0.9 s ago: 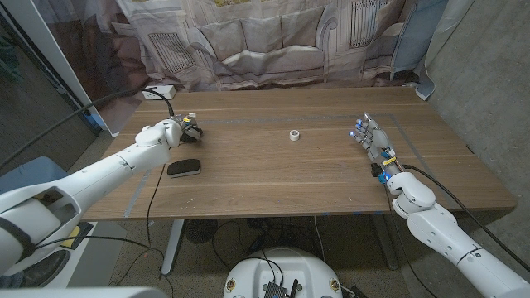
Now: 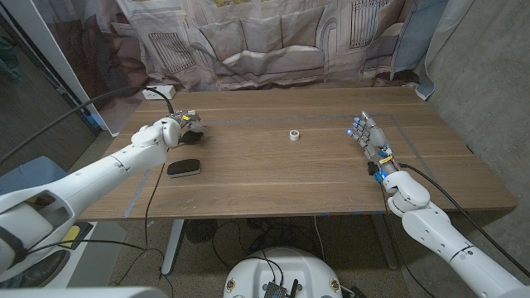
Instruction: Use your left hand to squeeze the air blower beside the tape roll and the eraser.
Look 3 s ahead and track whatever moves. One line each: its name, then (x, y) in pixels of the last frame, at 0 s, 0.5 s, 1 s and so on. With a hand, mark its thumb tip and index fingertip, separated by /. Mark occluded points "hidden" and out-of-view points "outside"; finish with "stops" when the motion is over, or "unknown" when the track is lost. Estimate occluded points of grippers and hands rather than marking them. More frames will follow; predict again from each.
left robot hand: (205, 127)/(200, 118) (204, 122)/(198, 108) (213, 114)/(200, 103) (219, 108)/(209, 99) (222, 102)/(213, 97) (226, 97)/(217, 96) (228, 94)/(219, 95)
right robot hand: (363, 112)/(356, 119) (364, 110)/(357, 118) (364, 109)/(357, 117) (364, 112)/(356, 118) (365, 108)/(355, 114) (366, 103)/(354, 110) (367, 101)/(354, 108)

